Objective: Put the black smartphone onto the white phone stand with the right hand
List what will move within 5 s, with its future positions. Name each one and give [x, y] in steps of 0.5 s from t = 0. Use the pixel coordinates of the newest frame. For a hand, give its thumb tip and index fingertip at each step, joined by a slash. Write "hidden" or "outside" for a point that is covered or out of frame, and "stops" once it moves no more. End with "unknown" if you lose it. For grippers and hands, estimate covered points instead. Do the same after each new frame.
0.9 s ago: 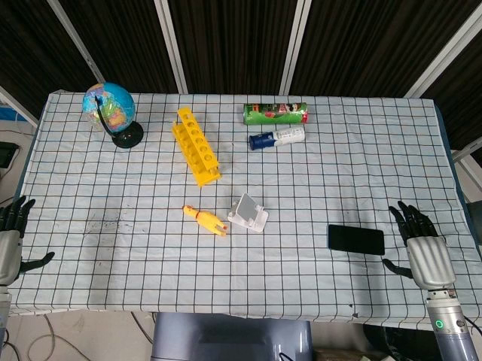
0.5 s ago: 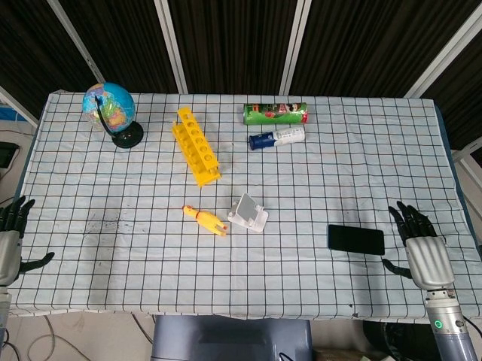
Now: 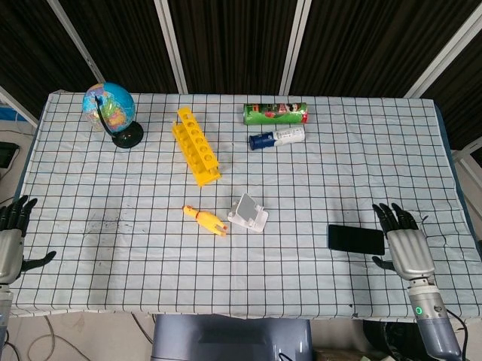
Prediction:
black smartphone: [356, 240] [356, 240] [356, 240] [356, 240] [356, 240] [356, 239] [355, 239] [355, 239] [348, 234] [329, 222] [293, 209]
right robot hand: [373, 257]/[373, 205] [359, 255]/[358, 215] [350, 254]/[350, 219] [350, 255]/[350, 222] [351, 256]/[351, 224] [350, 254]/[350, 224] [349, 253]/[349, 224] [347, 253]/[348, 224] [340, 247]/[342, 219] [321, 235]/[326, 205] [285, 223]/[293, 194]

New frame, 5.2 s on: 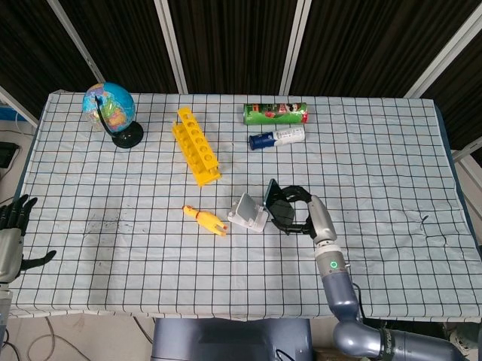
black smartphone: [280, 205] [264, 195] [258, 196] [250, 199] [248, 200] [246, 201] [245, 202] [244, 203] stops
right robot hand: [273, 220]/[281, 191] [255, 209]/[264, 183] [248, 209]/[258, 184] [238, 211]/[251, 187] [238, 211]/[249, 189] [236, 212]/[248, 190] [235, 214]/[246, 190] [234, 215]/[245, 191] [233, 216]/[245, 190] [233, 217]/[247, 190] [232, 222]/[253, 185]

